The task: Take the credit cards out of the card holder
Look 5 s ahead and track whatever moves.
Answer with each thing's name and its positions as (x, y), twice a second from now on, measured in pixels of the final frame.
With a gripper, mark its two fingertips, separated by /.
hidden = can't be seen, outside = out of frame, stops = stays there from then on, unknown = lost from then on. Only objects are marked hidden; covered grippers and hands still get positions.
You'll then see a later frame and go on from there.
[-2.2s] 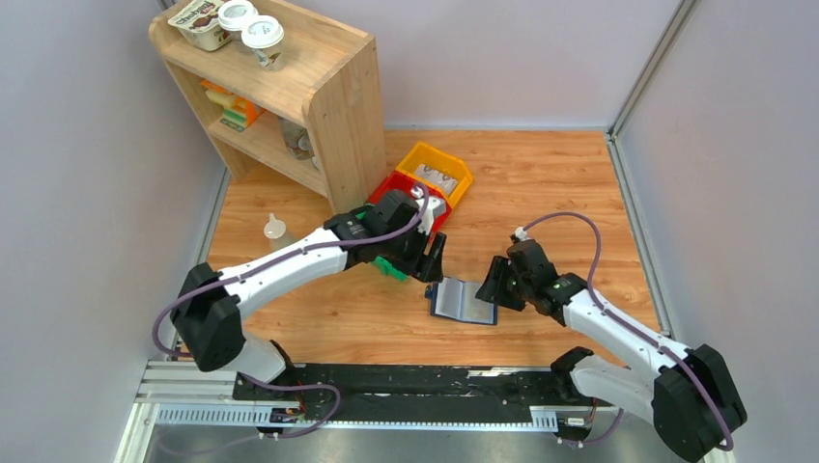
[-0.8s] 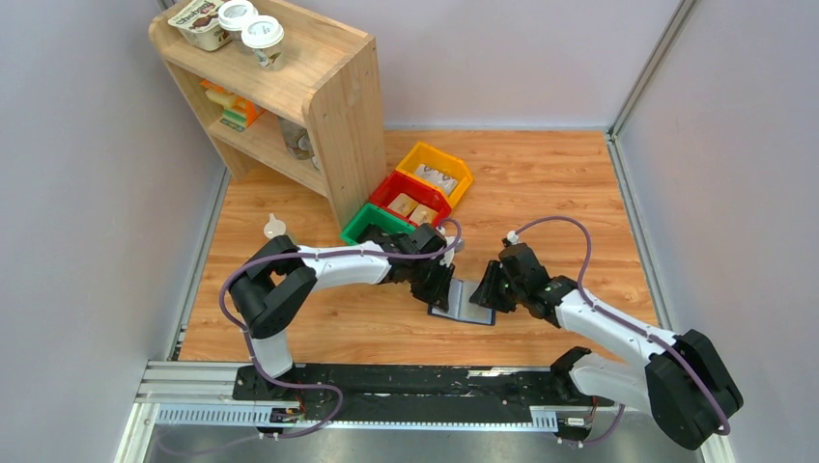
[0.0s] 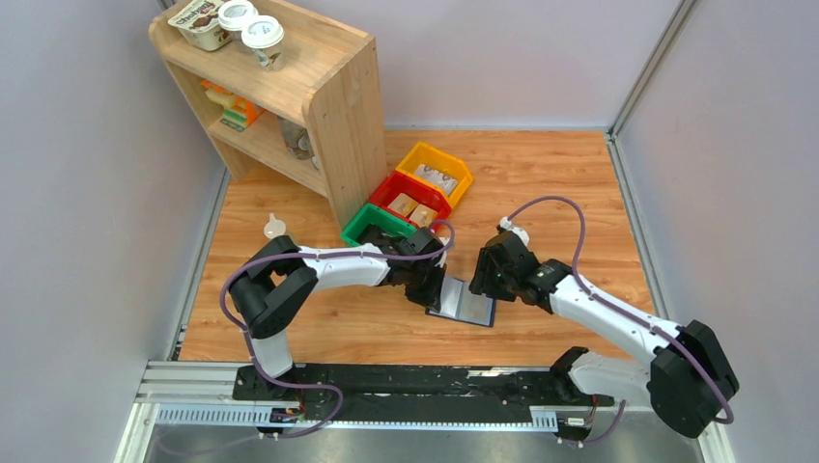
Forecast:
robot's left gripper: (439, 310)/(439, 310) (449, 310)/(449, 310) (451, 309)/(451, 309) (453, 310)/(453, 310) (443, 307)/(451, 308) (441, 289)/(451, 291) (458, 288)/(467, 289) (466, 298)/(475, 298) (468, 299)/(477, 299) stops
robot's right gripper: (472, 287)/(489, 290) (477, 287)/(497, 289) (474, 287)/(491, 287) (466, 288)/(478, 288) (447, 282)/(460, 284) (444, 287)/(456, 289) (466, 263)/(477, 266) (488, 291)/(497, 294) stops

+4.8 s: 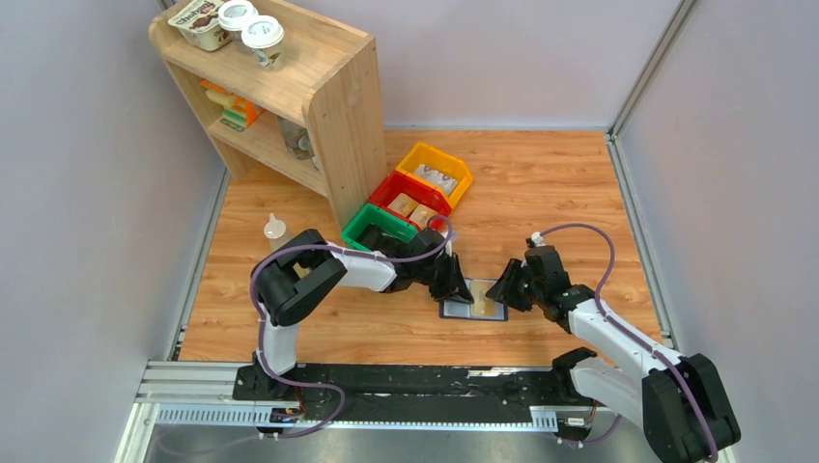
gold credit card: (484, 299) (484, 294) (482, 293) (478, 292) (470, 294) stops
robot's left gripper: (473, 301)/(473, 300) (477, 294)/(478, 294) (477, 292)/(478, 292) (466, 294)/(466, 294) (456, 296)/(456, 296) (457, 297)/(457, 297) (454, 298)/(458, 297) (456, 295)/(456, 295) (453, 293)/(453, 293) (451, 293)/(457, 290) (457, 294)/(462, 291)
robot's right gripper: (487, 294)/(495, 297) (487, 292)/(494, 295) (486, 290)/(494, 293) (485, 288)/(491, 291) (484, 289)/(489, 291) (479, 292)/(482, 293) stops

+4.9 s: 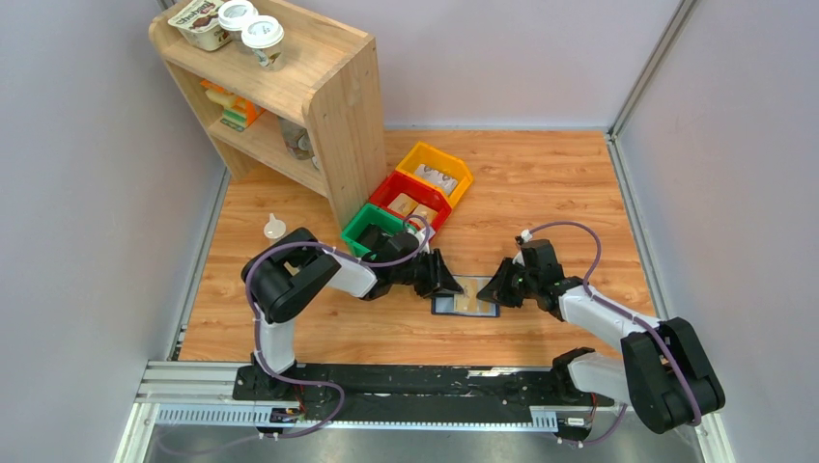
gold credit card: (467, 295) (458, 293) (448, 290) (424, 228) (414, 203) (416, 207) (419, 211) stops
robot's left gripper: (456, 294)/(463, 291) (459, 292)/(459, 292) (443, 287)/(443, 287) (421, 227)/(421, 227) (410, 198)/(410, 198) (419, 197)/(419, 197) (421, 206)/(421, 206) (409, 201)/(423, 204) (446, 249)/(456, 253) (441, 291)/(450, 294) (445, 304)/(445, 304)
robot's right gripper: (479, 295)/(480, 295) (480, 295)/(481, 295) (480, 295)/(482, 295) (480, 283)/(491, 287) (482, 280)/(502, 285) (484, 280)/(505, 285) (484, 280)/(505, 285) (484, 285)/(505, 290) (485, 287)/(500, 292) (479, 289)/(492, 294) (475, 290)/(487, 295)

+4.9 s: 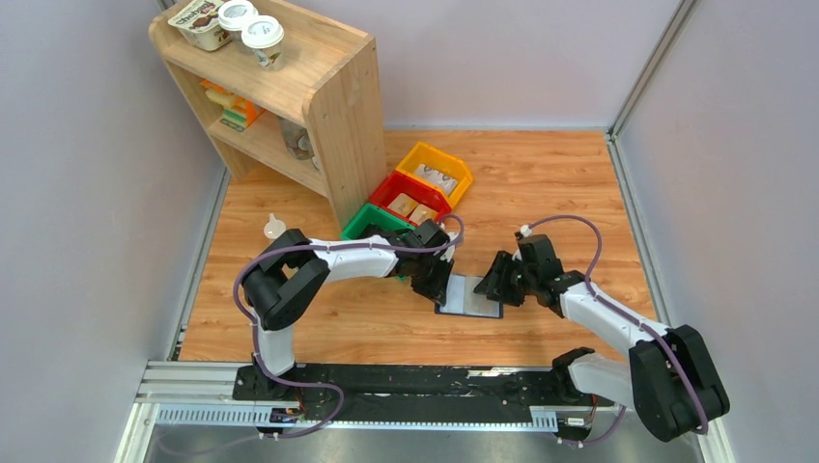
robot's left gripper: (444, 304)/(445, 304) (447, 305)/(447, 305) (445, 305)/(448, 306) (439, 289)/(450, 293) (429, 282)/(441, 285) (447, 279)/(458, 281) (459, 293)/(470, 293) (463, 294)/(474, 294) stops
robot's right gripper: (476, 290)/(488, 295) (469, 291)/(480, 296) (468, 291)/(482, 296) (457, 278)/(469, 283) (443, 286)/(455, 290) (465, 262)/(479, 265) (488, 291)/(498, 294) stops

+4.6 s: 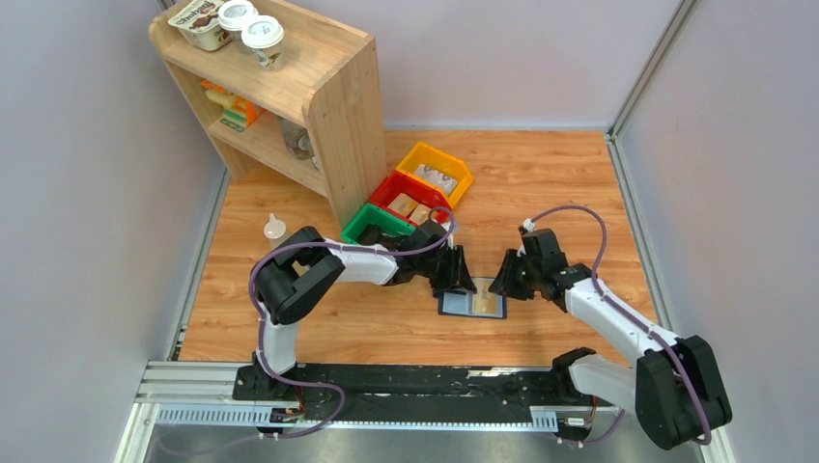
dark blue card holder: (472, 297) (470, 296) (467, 295) (465, 294) (465, 292) (465, 291) (461, 291) (451, 294) (453, 295) stops
gold credit card: (484, 297) (481, 296) (479, 295) (476, 294) (478, 293) (477, 292) (471, 292) (459, 294) (462, 295) stops
robot's left gripper: (466, 291)/(475, 290) (468, 290)/(476, 289) (466, 290)/(474, 289) (465, 292)/(472, 290) (470, 288)/(470, 288) (474, 285)/(474, 285) (462, 286)/(462, 286) (451, 289)/(451, 289) (453, 288)/(453, 288) stops
robot's right gripper: (491, 289)/(496, 290) (488, 293)/(494, 294) (485, 291)/(490, 293) (484, 291)/(489, 293) (484, 291)/(489, 293) (484, 290)/(489, 292) (481, 289)/(485, 290) (486, 293)/(489, 295) (478, 281)/(481, 282) (473, 288)/(474, 288) (477, 290)/(478, 290)

